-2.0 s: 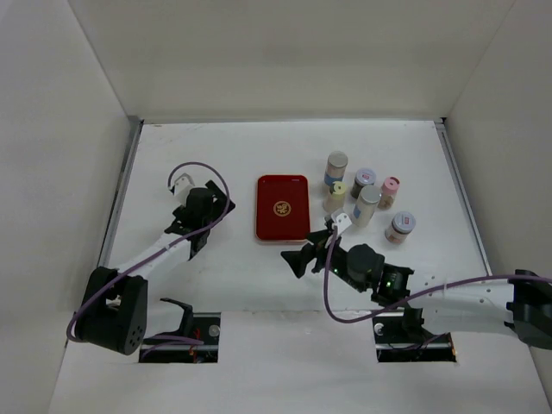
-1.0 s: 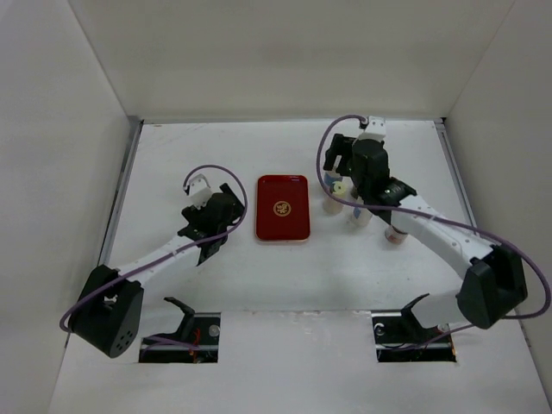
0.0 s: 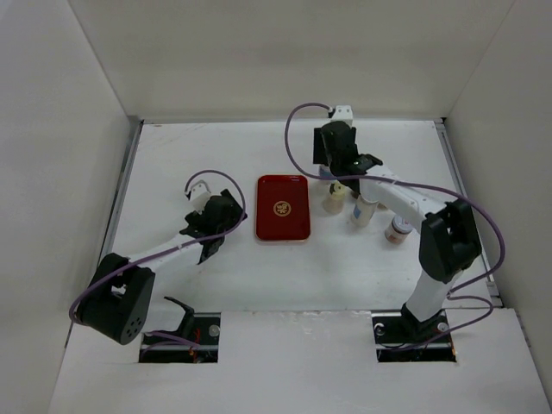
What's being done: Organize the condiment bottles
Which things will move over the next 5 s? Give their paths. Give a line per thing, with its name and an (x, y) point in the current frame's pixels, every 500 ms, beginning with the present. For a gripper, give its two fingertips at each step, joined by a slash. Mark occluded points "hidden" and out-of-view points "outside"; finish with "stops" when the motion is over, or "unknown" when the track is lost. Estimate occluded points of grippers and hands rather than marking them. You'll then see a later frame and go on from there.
tall silver-lid bottle with blue band: (329, 165) (283, 174) (270, 177) stops
yellow-cap shaker: (336, 197) (336, 197) (336, 197) (336, 197) (336, 197) (314, 188) (274, 202) stops
pink-cap shaker: (388, 192) (388, 192) (388, 192) (388, 192) (388, 192) (388, 192) (388, 192) (388, 192) (388, 192) (384, 184) (371, 161)
robot's right gripper: (319, 150)/(339, 149) (260, 161)/(279, 157) (258, 162)/(284, 156) (321, 165)/(343, 166) (327, 186)/(346, 186) (310, 175)/(326, 175) (265, 192)/(280, 188) (270, 184)/(296, 180) (384, 163)/(408, 173) (386, 178)/(402, 186) (390, 150)/(406, 157)

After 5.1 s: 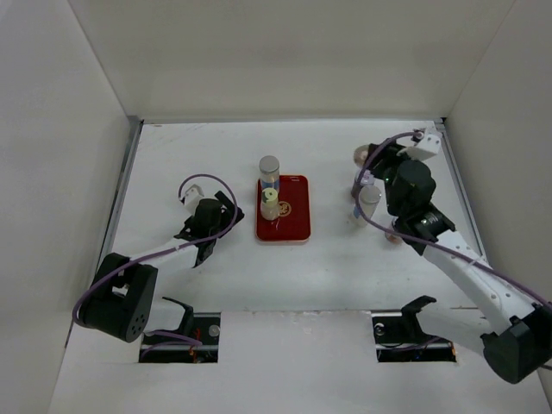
pink-cap shaker: (368, 155) (283, 210) (268, 223) stops
tall white bottle with silver lid: (366, 206) (366, 206) (366, 206) (366, 206) (366, 206) (361, 205) (333, 204) (293, 220) stops
robot's right gripper: (371, 144)/(387, 149) (274, 205)/(289, 201) (262, 215)/(277, 211) (266, 207)/(291, 200) (357, 176)/(387, 184) (360, 188)/(379, 192) (319, 185)/(340, 185) (281, 207)/(301, 203) (306, 178)/(336, 177) (354, 171)/(380, 179) (346, 174)/(366, 178)

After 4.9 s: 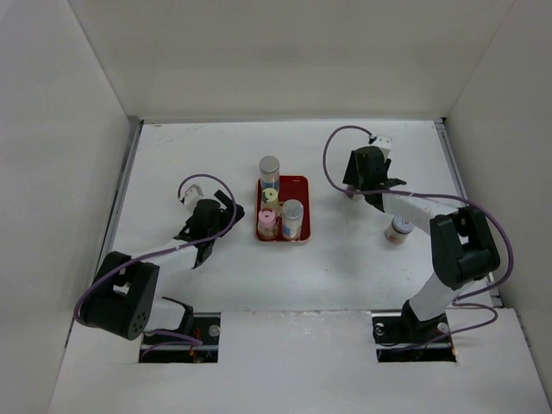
short dark jar with white lid: (358, 185) (306, 189) (296, 198) stops
short orange-label jar with white lid: (399, 228) (399, 228) (399, 228) (399, 228) (399, 228) (399, 228) (391, 223) (323, 171) (301, 174) (296, 177) (293, 179)
robot's right gripper: (349, 173)/(369, 178) (295, 179)/(315, 178) (287, 193)/(306, 192) (289, 177)/(313, 178) (392, 178)/(419, 194) (395, 207)/(419, 221) (385, 209)/(404, 219) (317, 155)/(335, 160) (295, 165)/(313, 168) (286, 161)/(309, 165) (318, 159)/(345, 164)

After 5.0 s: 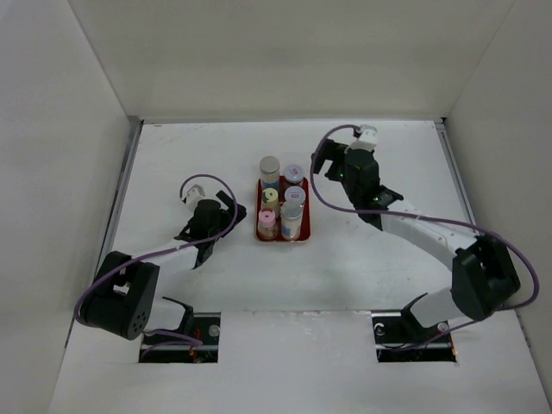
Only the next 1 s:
robot's right gripper: (314, 154)/(341, 159) (358, 197)/(368, 200) (356, 203)/(361, 205)

